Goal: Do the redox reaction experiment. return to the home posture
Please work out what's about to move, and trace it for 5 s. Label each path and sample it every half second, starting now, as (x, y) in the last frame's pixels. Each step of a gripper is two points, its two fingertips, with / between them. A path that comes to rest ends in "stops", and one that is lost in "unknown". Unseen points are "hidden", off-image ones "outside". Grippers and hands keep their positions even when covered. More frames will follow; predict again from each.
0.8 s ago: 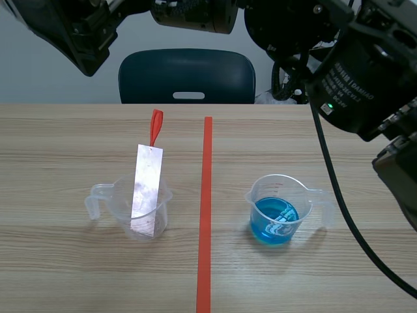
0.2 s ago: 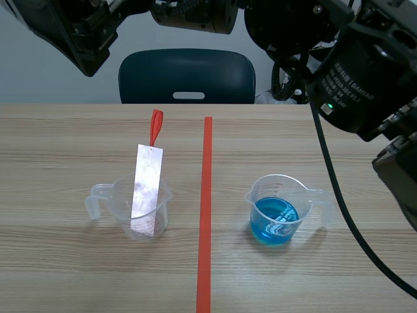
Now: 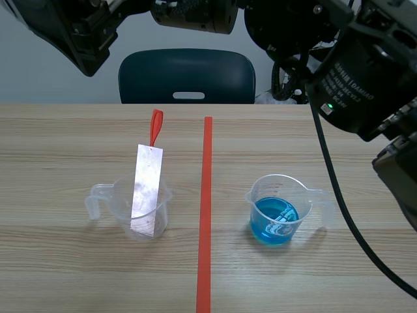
robot's left gripper: outside outside outside outside/(36, 241) outside/(35, 260) outside/(32, 252) outside/(32, 252) outside/(27, 272) stops
robot's right gripper: outside (58, 10)/outside (182, 21)/outside (280, 48)/(330, 18) (333, 79)/(394, 36) (341, 119)/(404, 73) (363, 154)/outside (370, 168)/outside (365, 185)/outside (364, 188)/outside (364, 189)/outside

